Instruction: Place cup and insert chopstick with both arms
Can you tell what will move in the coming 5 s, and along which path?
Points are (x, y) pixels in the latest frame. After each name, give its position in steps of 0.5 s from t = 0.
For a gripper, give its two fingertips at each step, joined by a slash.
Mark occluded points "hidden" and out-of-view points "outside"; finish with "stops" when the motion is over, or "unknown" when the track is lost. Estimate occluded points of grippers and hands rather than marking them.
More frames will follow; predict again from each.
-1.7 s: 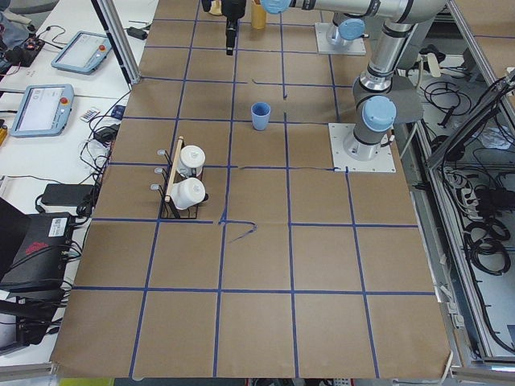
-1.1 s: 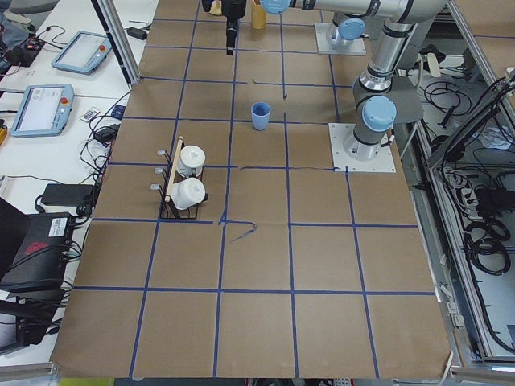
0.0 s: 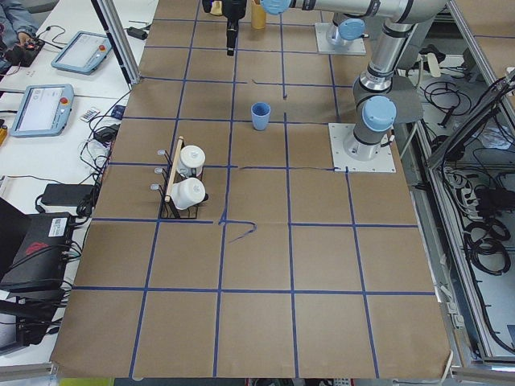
blue plastic cup: (261, 116) (261, 116) (261, 116) (261, 116) (261, 116) (261, 116) (261, 116) (261, 116) (258, 113) (252, 99) (247, 77)
robot's left gripper: (231, 58)/(231, 42) (232, 57)/(232, 42) (231, 58)/(232, 42) (235, 61)/(235, 45) (243, 75)/(244, 60) (249, 105)/(249, 89) (255, 123)/(253, 106) (264, 127)/(263, 111) (262, 123)/(261, 118) (250, 105)/(250, 104) (250, 77)/(249, 76)

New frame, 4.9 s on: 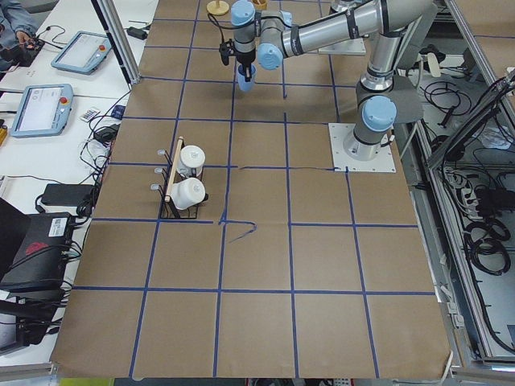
blue plastic cup: (246, 77) (251, 76) (257, 75) (262, 74) stops
pink chopstick: hidden hidden hidden hidden hidden hidden hidden (247, 30) (250, 39) (253, 48) (254, 56)
robot's left gripper: (249, 79)/(248, 78) (258, 71)/(258, 71) (260, 75)/(260, 74) (262, 78)/(262, 77) (259, 78)/(259, 69) (250, 67)/(251, 52) (241, 67)/(243, 51) (239, 60)/(241, 45) (239, 55)/(241, 39) (242, 54)/(244, 38) (245, 52)/(246, 37)
robot's right gripper: outside outside outside outside outside outside outside (232, 9)/(233, 8) (237, 21)/(238, 20) (242, 27)/(243, 26) (245, 31)/(246, 30)

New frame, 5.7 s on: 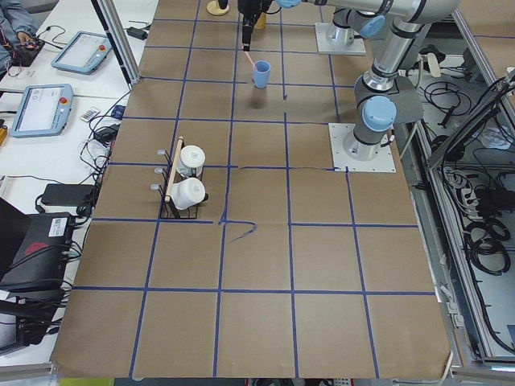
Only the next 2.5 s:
robot's right gripper: (247, 37)/(250, 32) (239, 25)/(246, 14) (235, 8)/outside outside outside outside

